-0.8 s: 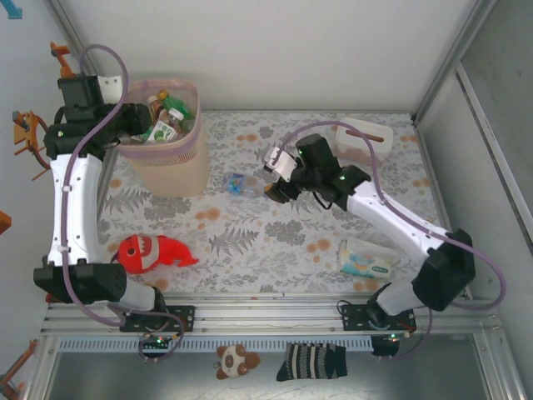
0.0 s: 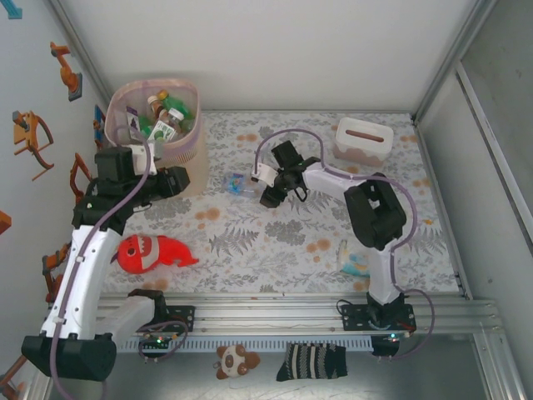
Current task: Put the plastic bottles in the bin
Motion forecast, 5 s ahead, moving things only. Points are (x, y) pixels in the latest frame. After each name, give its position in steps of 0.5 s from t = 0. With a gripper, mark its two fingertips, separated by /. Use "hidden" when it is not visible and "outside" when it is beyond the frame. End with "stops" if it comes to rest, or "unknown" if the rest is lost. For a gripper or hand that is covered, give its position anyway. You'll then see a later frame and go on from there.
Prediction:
clear plastic bottle with blue label: (247, 185) (248, 186) (246, 180) (246, 168) (242, 158) (237, 148) (211, 137) (177, 124) (143, 112) stops
robot's left gripper: (179, 176)/(188, 174) (185, 187)/(193, 185) (180, 187)/(191, 184) (169, 181)/(185, 176) (197, 164)/(213, 159) (228, 143)/(242, 141) (233, 141)/(242, 141) (177, 100)/(188, 100) (132, 91)/(145, 90) (128, 96)/(140, 96) (136, 102)/(149, 102)
robot's right gripper: (262, 200)/(268, 186) (260, 199)/(264, 189) (261, 199)/(263, 192) (261, 187)/(265, 180) (254, 178)/(259, 171) (247, 177)/(254, 171) (246, 177)/(252, 170) (261, 175)/(274, 162) (269, 180)/(283, 166) stops

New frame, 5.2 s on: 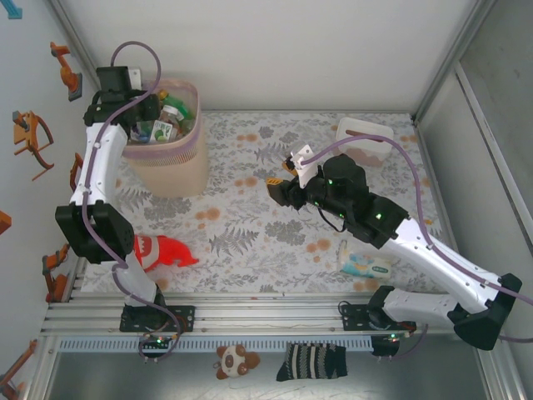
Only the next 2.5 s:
robot's left gripper: (136, 105)/(153, 105) (125, 97)/(150, 95) (122, 124)/(149, 121) (130, 186)/(161, 180) (134, 218)/(163, 209) (145, 203)/(173, 200)
robot's right gripper: (268, 180)/(282, 167) (268, 180)/(283, 166) (294, 171)/(314, 158) (337, 182)/(372, 175) (359, 199)/(391, 200) (358, 194)/(386, 196)

